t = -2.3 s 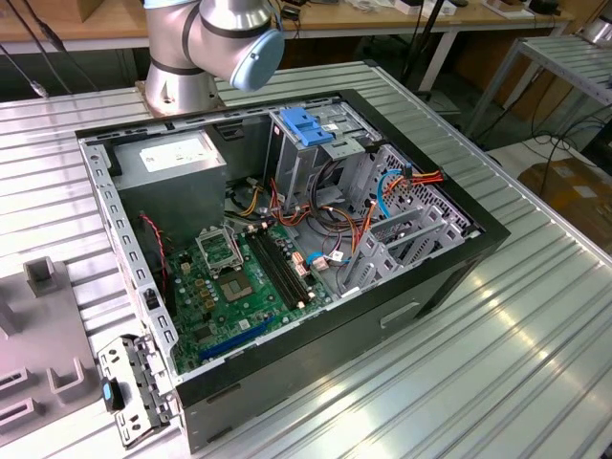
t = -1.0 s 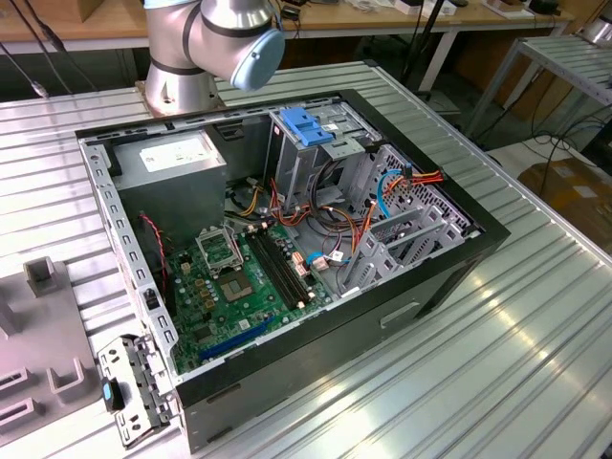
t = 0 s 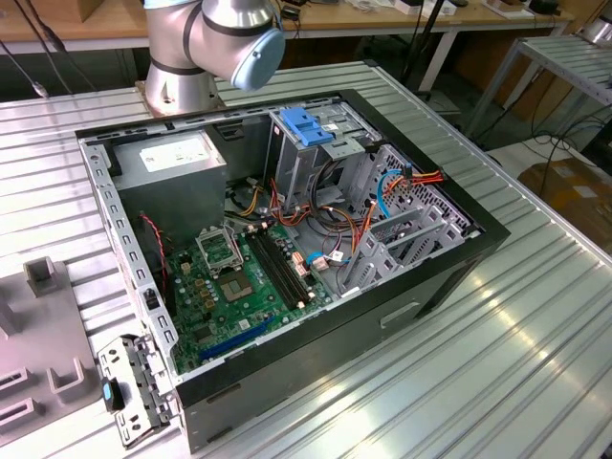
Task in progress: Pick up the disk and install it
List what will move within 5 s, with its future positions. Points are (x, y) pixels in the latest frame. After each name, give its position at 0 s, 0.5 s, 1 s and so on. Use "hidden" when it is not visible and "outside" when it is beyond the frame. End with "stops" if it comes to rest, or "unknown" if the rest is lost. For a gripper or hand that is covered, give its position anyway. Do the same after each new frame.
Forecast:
hard disk in blue caddy: hidden hidden hidden hidden hidden hidden hidden (2, 164) (5, 155) (8, 145) (10, 139)

